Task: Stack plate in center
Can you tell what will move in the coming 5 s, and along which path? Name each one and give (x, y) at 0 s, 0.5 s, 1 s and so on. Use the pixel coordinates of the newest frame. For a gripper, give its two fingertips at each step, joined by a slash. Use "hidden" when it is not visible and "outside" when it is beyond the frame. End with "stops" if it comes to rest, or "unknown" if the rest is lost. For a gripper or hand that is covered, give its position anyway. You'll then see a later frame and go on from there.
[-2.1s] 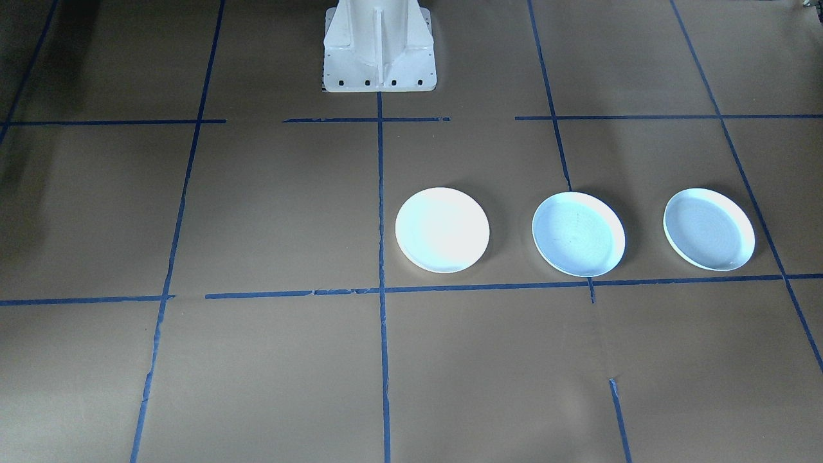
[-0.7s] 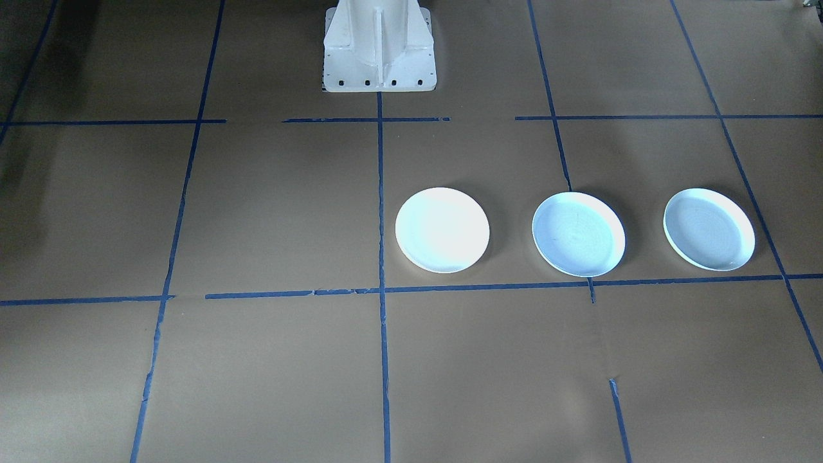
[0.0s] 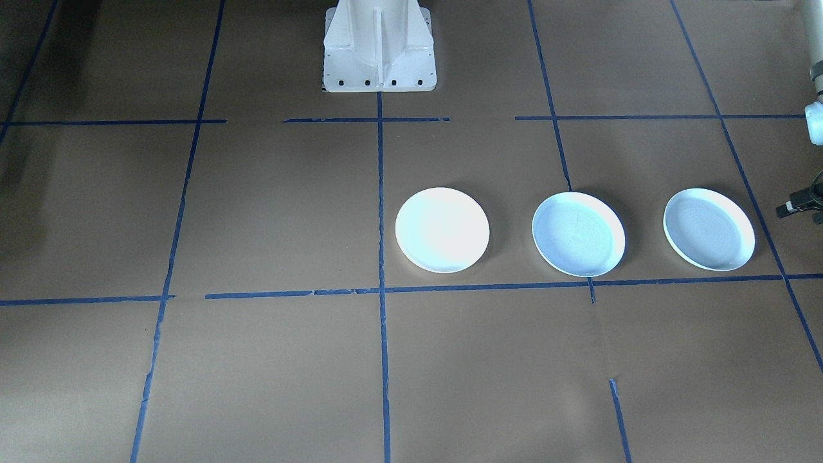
light blue plate: (709, 229) (709, 229) (708, 229) (706, 230) (701, 228) (688, 223) (660, 225) (632, 228) (612, 229) (599, 230) (585, 230)
black robot gripper: (777, 210)/(779, 216) (756, 221)/(759, 228) (744, 227)/(747, 233) (738, 228)/(741, 233) (732, 226)/(735, 230) (723, 219)/(726, 223) (695, 224)/(699, 228) (668, 229)/(671, 233) (648, 231)/(652, 235) (635, 231)/(638, 235) (621, 230)/(625, 234)

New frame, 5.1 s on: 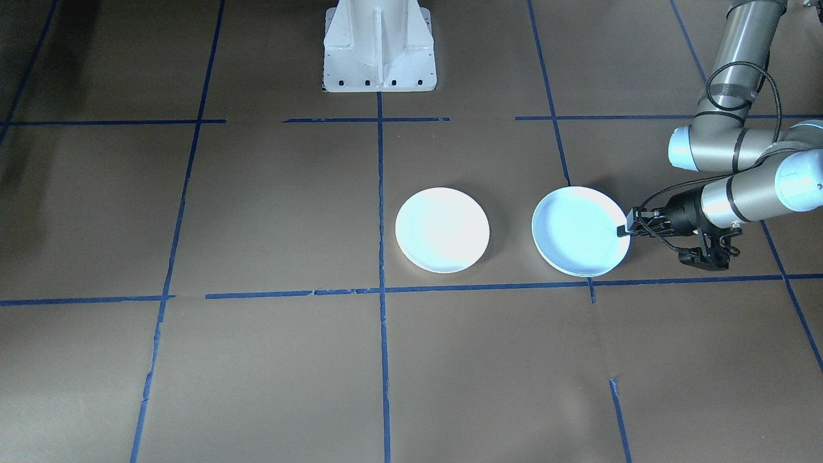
white plate: (442, 230) (442, 230) (442, 230) (442, 230) (442, 230) (442, 230) (440, 230) (441, 230) (492, 234) (529, 232) (561, 228)
black robot gripper: (617, 230)/(621, 234) (588, 234)/(592, 239) (560, 237)/(563, 243) (532, 240)/(535, 246) (508, 234)/(512, 239) (484, 228)/(488, 232) (468, 223)/(472, 227) (481, 223)/(484, 227) (533, 225)/(536, 228) (570, 222)/(572, 226) (600, 218)/(604, 222)

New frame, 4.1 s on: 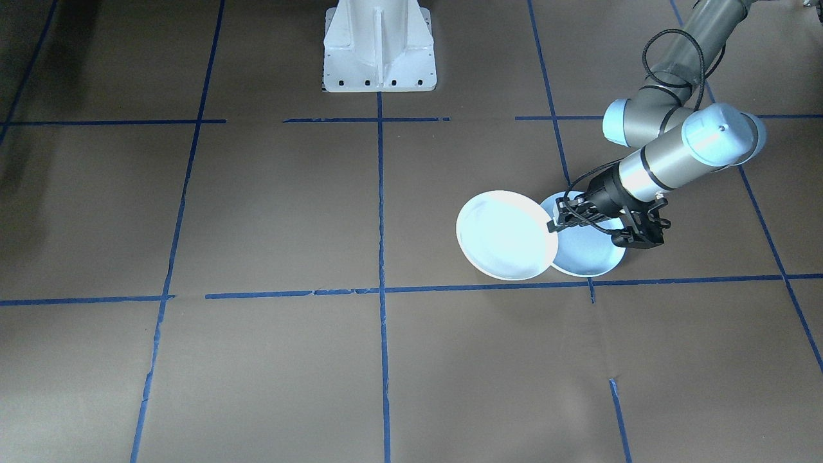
white plate: (507, 235) (538, 231) (570, 226) (588, 224) (588, 226) (589, 228) (589, 230) (585, 231) stops
black robot gripper: (548, 225)/(550, 229) (578, 221)/(581, 225) (609, 217)/(612, 221) (627, 215)/(630, 219) (628, 216)/(631, 220) (629, 218)/(631, 222) (628, 220)/(631, 224) (658, 219)/(662, 224) (689, 219)/(693, 225) outside outside

